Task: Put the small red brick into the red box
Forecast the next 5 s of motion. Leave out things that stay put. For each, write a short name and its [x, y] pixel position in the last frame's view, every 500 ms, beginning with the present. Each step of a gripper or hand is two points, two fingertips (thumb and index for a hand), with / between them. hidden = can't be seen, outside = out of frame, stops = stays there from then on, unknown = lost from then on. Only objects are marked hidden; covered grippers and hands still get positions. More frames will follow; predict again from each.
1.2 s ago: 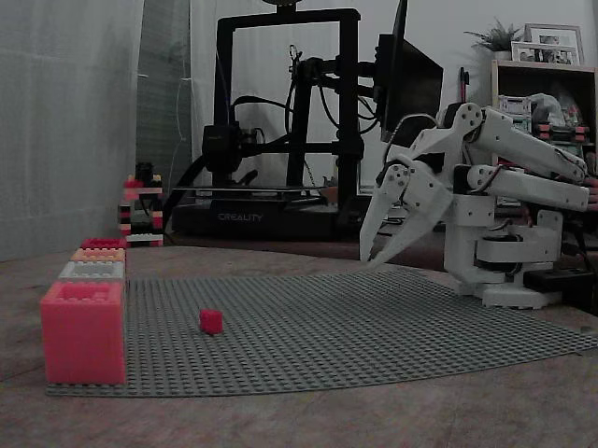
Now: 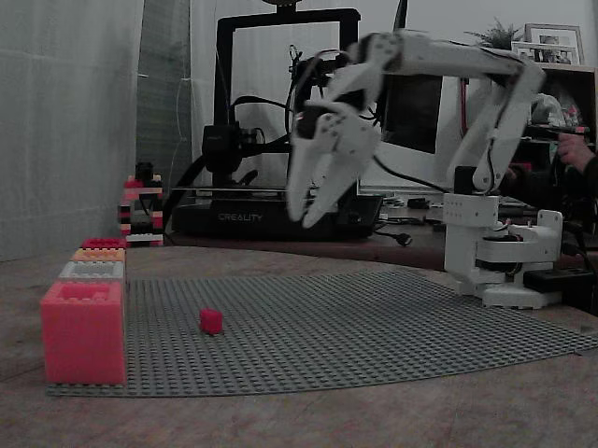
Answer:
small red brick: [211, 321] [211, 321] [211, 321] [211, 321] [218, 319] [169, 229] [129, 209] [109, 210] hidden hidden hidden
human hand on the right: [563, 136]/[559, 138] [555, 138]/[548, 140] [549, 140]/[542, 143] [546, 136]/[540, 146] [546, 135]/[540, 147] [543, 141]/[535, 146] [534, 149]/[525, 155] [528, 155]/[519, 163] [538, 148]/[529, 154] [568, 147]/[560, 150] [591, 161]/[583, 163]
human hand on the left: outside outside outside outside outside outside outside outside outside [500, 155]/[486, 157] [531, 180]/[515, 183]
gripper: [303, 224]/[300, 223] [261, 278]/[237, 278] [240, 301]/[214, 301] [227, 316]/[203, 317] [224, 325]/[217, 325] [176, 241]/[169, 238] [120, 195]/[116, 191] [110, 222]/[107, 218] [113, 231]/[102, 219] [165, 205]/[165, 205] [348, 253]/[348, 253]

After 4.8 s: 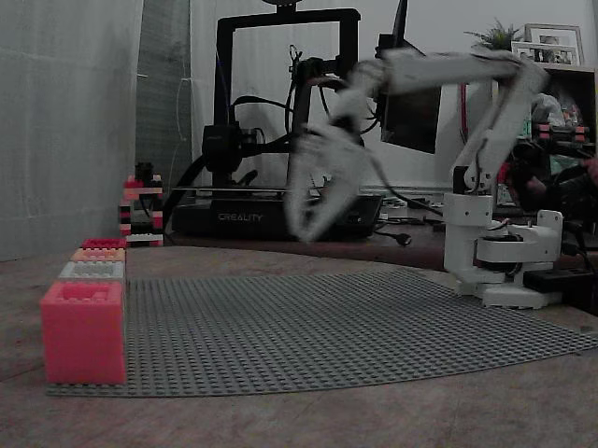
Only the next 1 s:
gripper: [292, 237]/[292, 237] [366, 261]/[366, 261] [368, 265]/[368, 265]

